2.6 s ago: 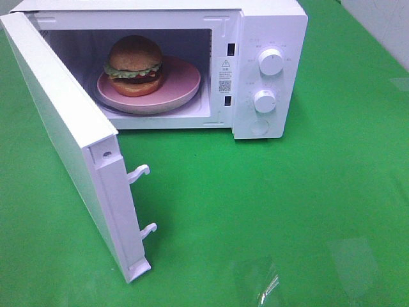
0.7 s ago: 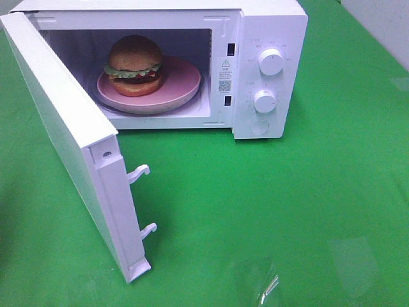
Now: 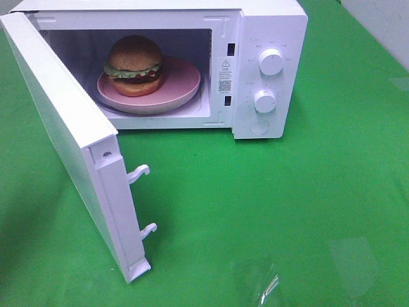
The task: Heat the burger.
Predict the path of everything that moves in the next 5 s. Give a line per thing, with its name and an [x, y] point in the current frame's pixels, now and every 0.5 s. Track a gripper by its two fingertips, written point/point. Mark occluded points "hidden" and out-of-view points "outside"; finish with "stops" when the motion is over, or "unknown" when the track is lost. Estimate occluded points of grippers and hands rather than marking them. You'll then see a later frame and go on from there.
white microwave door: [74, 136] [74, 136] [116, 110] [127, 90] [131, 81] stops
left gripper: outside [48, 127]/[50, 130] [98, 111]/[101, 114] [136, 91]/[139, 94] [163, 71]/[166, 74] [184, 65]/[187, 68] [191, 65]/[194, 68] [190, 62]/[193, 64] [205, 97]/[209, 100] [215, 147]/[220, 149] [169, 145]/[176, 147]

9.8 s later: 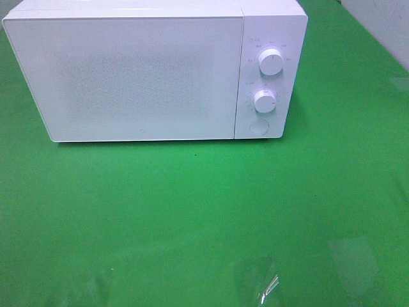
right gripper: outside outside [369, 37]/[404, 33] [381, 52]/[407, 55] [341, 81]/[380, 85] [294, 95]/[341, 99] [258, 102]/[305, 102] [249, 103]/[295, 102] [243, 100]/[286, 99] [242, 102]/[285, 101] [246, 103]/[281, 102]

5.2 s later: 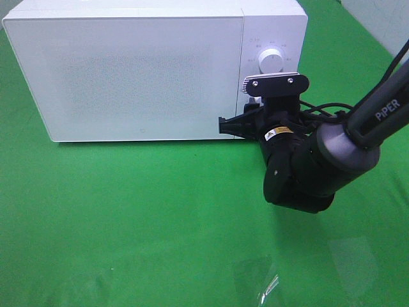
right gripper: [252, 103]/[277, 102] [252, 100]/[277, 103] [256, 95]/[273, 108] [260, 93]/[269, 111] [263, 90]/[266, 113] [262, 90]/[266, 113] [251, 83]/[257, 117] [230, 87]/[244, 101] [215, 103]/[239, 84] [229, 127]/[261, 116] [272, 147]/[307, 130]

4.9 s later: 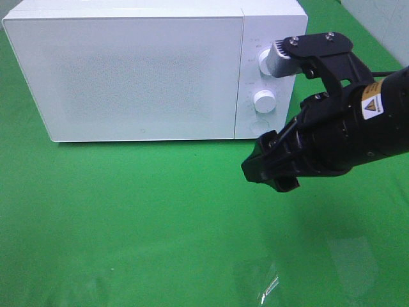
right gripper: [260, 141]/[296, 123] [321, 174]/[354, 159] [377, 205]/[408, 193] outside outside outside outside outside outside outside outside

